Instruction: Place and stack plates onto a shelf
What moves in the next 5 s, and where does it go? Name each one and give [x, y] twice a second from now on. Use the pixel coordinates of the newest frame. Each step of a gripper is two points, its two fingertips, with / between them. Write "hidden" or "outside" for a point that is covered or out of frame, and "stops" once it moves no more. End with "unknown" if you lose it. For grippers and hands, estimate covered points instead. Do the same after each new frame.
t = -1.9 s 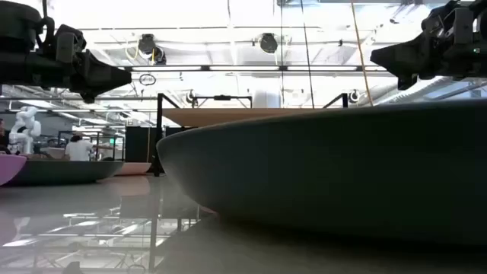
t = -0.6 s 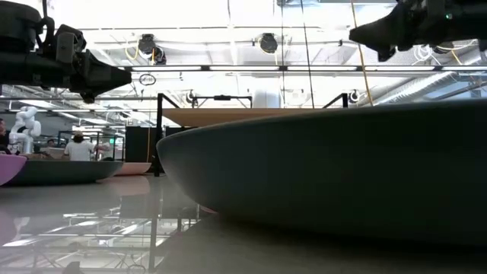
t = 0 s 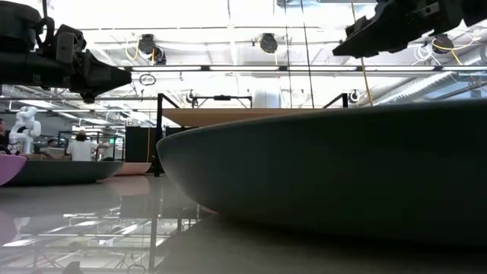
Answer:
magenta plate: hidden hidden hidden hidden hidden hidden hidden hidden [288, 80] [289, 99] [290, 102]
robot's left gripper: [132, 80]/[131, 76] [132, 74]/[131, 69] [132, 68]/[131, 65] [132, 68]/[131, 65] [132, 69]/[131, 65] [132, 69]/[131, 65] [131, 67]/[131, 63] [131, 60]/[130, 55] [128, 49]/[127, 43] stops
robot's right gripper: [337, 52]/[333, 54] [326, 95]/[320, 96] [338, 155]/[322, 150] [328, 166]/[323, 163] [331, 170]/[329, 169] [331, 171]/[327, 169] [307, 138]/[306, 138] [292, 30]/[292, 30] [291, 72]/[291, 72] [289, 98]/[289, 98] [290, 100]/[290, 100]

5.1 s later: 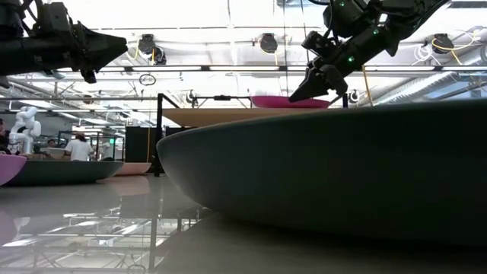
robot's left gripper: [128, 48]/[127, 42] [128, 48]/[127, 43] [129, 51]/[128, 46] [130, 55]/[129, 49] [130, 56]/[128, 50] [139, 58]/[138, 52] [159, 53]/[159, 48] [165, 57]/[164, 52] [167, 52]/[167, 48] [165, 53]/[165, 50] [125, 104]/[128, 104]
robot's right gripper: [290, 100]/[290, 100] [290, 99]/[290, 99] [287, 90]/[287, 89] [289, 26]/[288, 27] outside outside outside [352, 18]/[347, 24] [361, 6]/[356, 13] stops

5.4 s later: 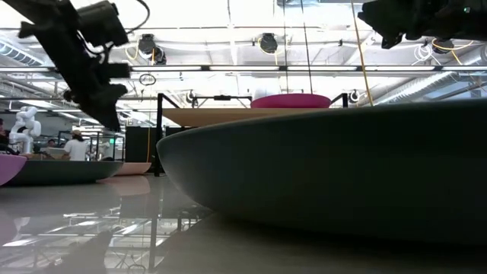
peach plate: [120, 168] [120, 168] [120, 168] [119, 162] [104, 113] [198, 47] [272, 62] [280, 76] [286, 90] [288, 98] [288, 98]
robot's left gripper: [116, 130]/[120, 132] [113, 157]/[117, 159] [110, 171]/[114, 173] [121, 164]/[122, 164] [129, 105]/[129, 105] [209, 37]/[209, 37] [275, 58]/[275, 59] [283, 71]/[284, 71] [282, 72]/[283, 74] [265, 12]/[269, 10] outside

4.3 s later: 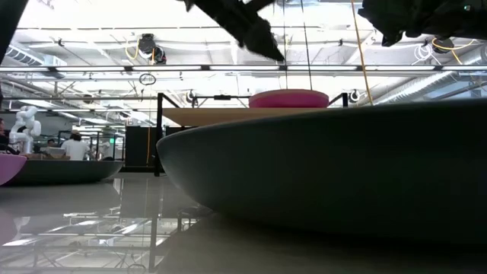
robot's left gripper: [278, 55]/[280, 56] outside outside stops
robot's right gripper: [362, 6]/[357, 13] [362, 12]/[356, 18] [361, 16]/[356, 22] [354, 26]/[350, 31] [345, 49]/[343, 53] [350, 63]/[348, 67] [364, 93]/[364, 95] [380, 140]/[382, 138] [380, 163]/[382, 159] [387, 177]/[389, 173] [384, 169]/[385, 169]

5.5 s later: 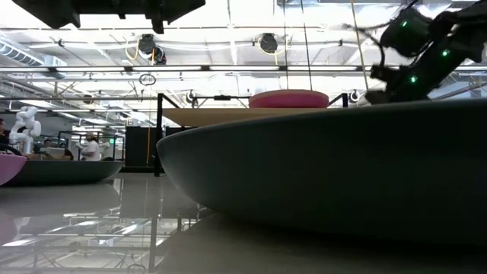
purple plate: hidden hidden [285, 75] [289, 90] stops
robot's left gripper: [204, 0]/outside outside outside [204, 0]/outside [207, 16]/[208, 8] [187, 72]/[190, 66] [139, 115]/[143, 111] [126, 148]/[132, 147] [121, 156]/[128, 155] [117, 147]/[116, 149] [106, 151]/[103, 150]
robot's right gripper: [371, 127]/[371, 127] [321, 48]/[321, 48] [289, 80]/[289, 80] [292, 85]/[292, 83] [309, 25]/[309, 27] [333, 26]/[330, 30] [357, 1]/[354, 5] outside/[361, 1] outside/[369, 3] stops

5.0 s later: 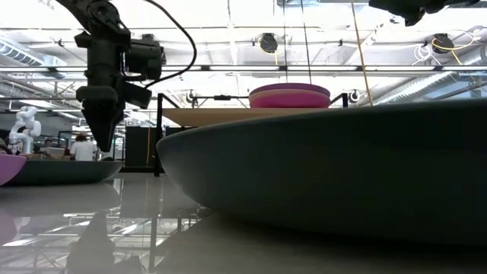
dark green plate: [56, 172] [56, 172] [59, 168] [56, 170] [53, 172] [52, 172] [60, 172] [110, 135] [200, 61] [274, 28] [285, 52]
robot's left gripper: [106, 151]/[103, 150] [101, 160]/[98, 158] [107, 164]/[103, 163] [104, 164]/[100, 163] [99, 162]/[94, 160] [98, 165]/[93, 163] [92, 170]/[89, 170] [130, 139]/[130, 139] [206, 41]/[206, 41] [253, 43]/[253, 43] [261, 62]/[261, 61]

